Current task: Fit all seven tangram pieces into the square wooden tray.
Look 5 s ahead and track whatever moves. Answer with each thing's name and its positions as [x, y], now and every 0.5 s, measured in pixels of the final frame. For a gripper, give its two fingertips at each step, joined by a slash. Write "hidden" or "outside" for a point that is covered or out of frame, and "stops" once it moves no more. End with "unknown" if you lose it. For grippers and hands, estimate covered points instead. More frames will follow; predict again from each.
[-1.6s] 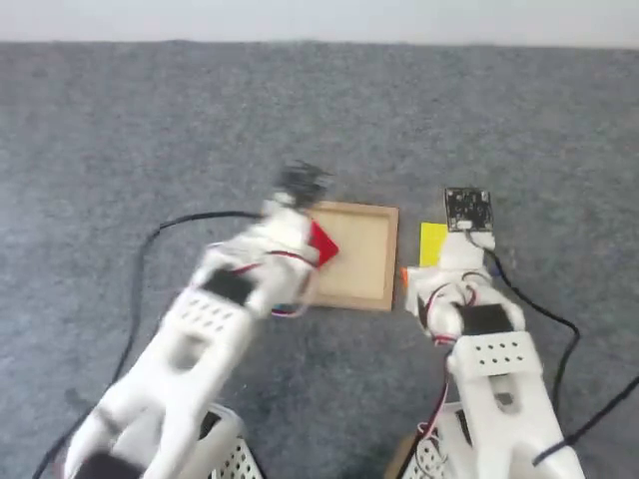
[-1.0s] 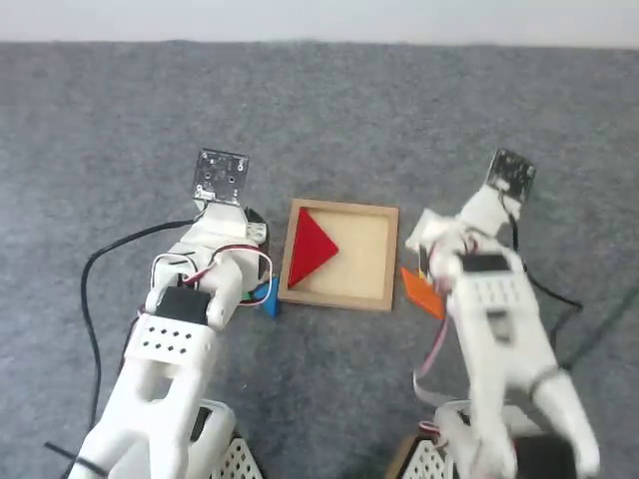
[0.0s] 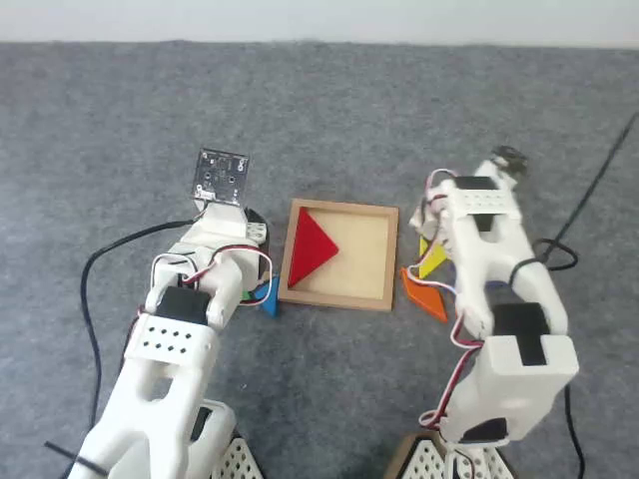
yellow triangle: [440, 243] [440, 243] [440, 243] [440, 243] [442, 243] [452, 239] hidden hidden hidden [347, 219] [348, 218]
left gripper: [233, 222]/[254, 221] [233, 222]/[254, 221] [233, 222]/[254, 221] [233, 222]/[254, 221] [233, 222]/[254, 221] [233, 222]/[254, 221] [225, 221]/[246, 219] [214, 221]/[234, 217] [194, 221]/[213, 216] stops
right gripper: [453, 247]/[429, 225] [450, 247]/[425, 221] [446, 246]/[421, 218] [448, 247]/[424, 219] [452, 247]/[433, 223] [463, 234]/[439, 224] [416, 219]/[401, 227] [362, 207]/[360, 231] [356, 211]/[355, 237] [357, 210]/[354, 234] [362, 208]/[349, 220]

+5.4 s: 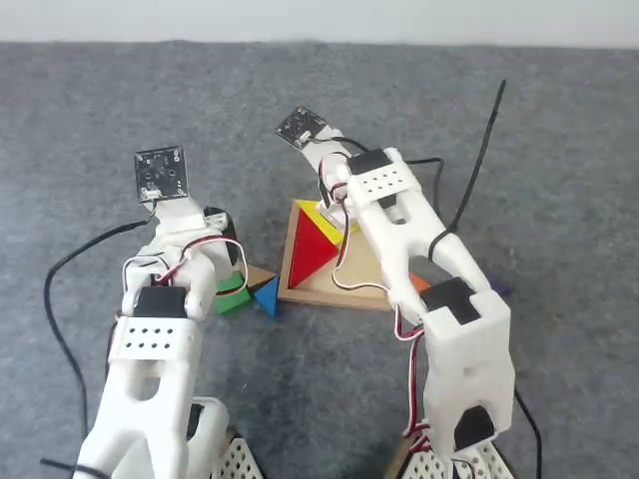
yellow triangle: [336, 217] [342, 223] stops
left gripper: [197, 221]/[216, 216] [197, 221]/[216, 216] [197, 221]/[216, 216] [199, 222]/[218, 217] [199, 222]/[218, 217] [206, 222]/[226, 217] [216, 228]/[236, 226] [215, 238]/[235, 238] [218, 244]/[239, 244] [226, 261]/[249, 269] [227, 261]/[254, 274]
right gripper: [348, 213]/[337, 224] [355, 216]/[344, 226] [368, 218]/[357, 228] [375, 225]/[364, 234] [364, 232]/[353, 240] [399, 241]/[387, 249] [482, 271]/[469, 274] [513, 294]/[499, 295] [483, 306]/[470, 312] stops

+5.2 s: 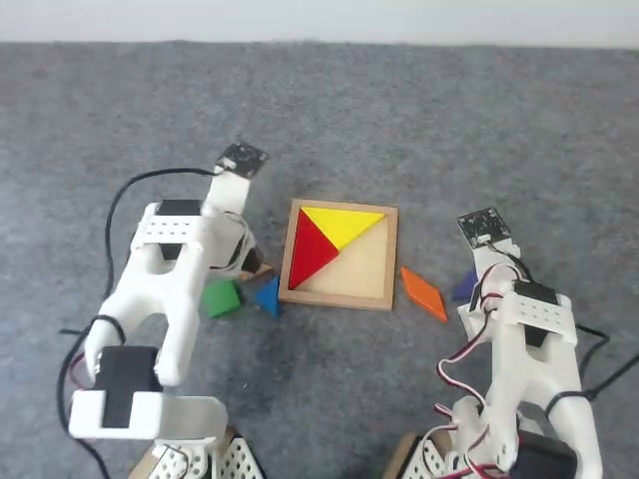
left gripper: [226, 257]/[254, 270] [226, 253]/[252, 268] [228, 248]/[233, 283] [234, 249]/[235, 287] [242, 252]/[241, 289] [245, 252]/[244, 288] [246, 250]/[245, 284] [247, 248]/[246, 279] [248, 248]/[248, 284] [250, 251]/[251, 296] [249, 249]/[251, 295]

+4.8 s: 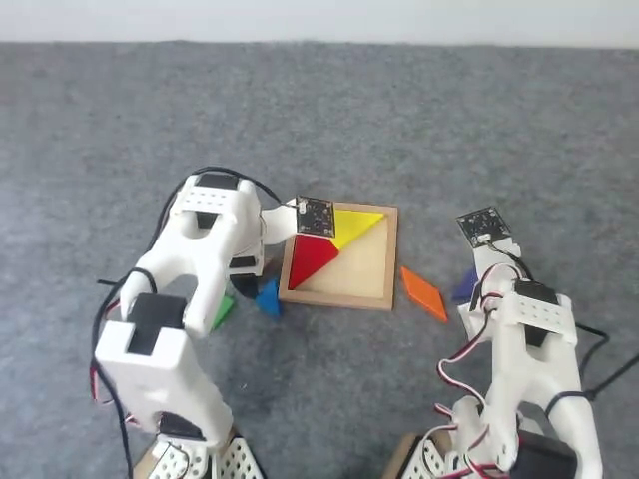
left gripper: [250, 249]/[251, 297] [248, 248]/[251, 291] [246, 247]/[251, 285] [245, 247]/[251, 285] [247, 249]/[252, 287] [246, 250]/[257, 283] [244, 252]/[263, 286] [247, 250]/[274, 284] [248, 253]/[276, 286] [244, 255]/[276, 281] [240, 257]/[273, 278]

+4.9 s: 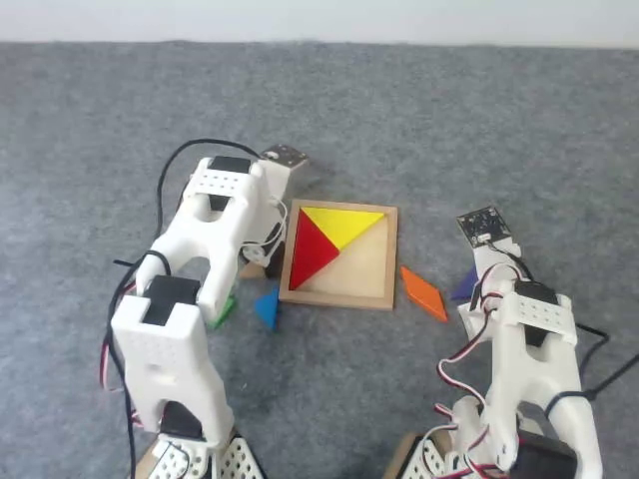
small tan triangle: [253, 269] [253, 270] [253, 271] [253, 271] [254, 271] hidden hidden hidden hidden [305, 262] [319, 267]
left gripper: [241, 257]/[276, 276] [239, 256]/[262, 284] [236, 255]/[248, 291] [237, 254]/[240, 296] [246, 256]/[253, 295] [249, 260]/[259, 294] [249, 261]/[260, 291] [249, 260]/[263, 288] [264, 256]/[287, 272] [293, 255]/[320, 253] [306, 257]/[330, 250]

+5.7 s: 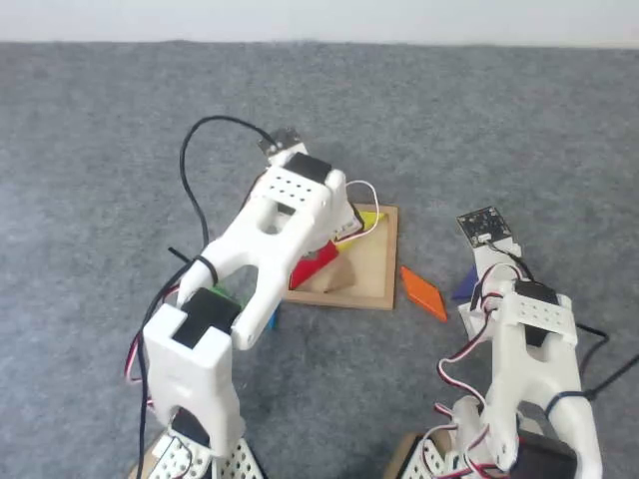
yellow triangle: [342, 224] [342, 224] [342, 224] [342, 224] [342, 224] [341, 223] [341, 222] hidden hidden hidden [318, 244]
red triangle: [310, 249] [310, 249] [310, 249] [310, 249] [310, 249] [310, 249] [310, 249] [299, 268] [297, 272] [296, 276] [296, 278]
square wooden tray: [340, 254] [340, 254] [340, 254] [340, 254] [340, 254] [340, 254] [340, 254] [329, 269] [327, 272] stops
left gripper: [323, 261]/[345, 246] [264, 227]/[289, 220] [174, 252]/[199, 249] [157, 257]/[181, 252] [159, 257]/[182, 251] stops
right gripper: [485, 304]/[472, 311] [471, 304]/[457, 311] [382, 296]/[368, 305] [344, 281]/[329, 287] [338, 273]/[322, 277] [348, 267]/[332, 271] [338, 265]/[324, 272] [330, 275]/[318, 285] [341, 274]/[330, 285] [352, 273]/[342, 285] [358, 272]/[349, 284]

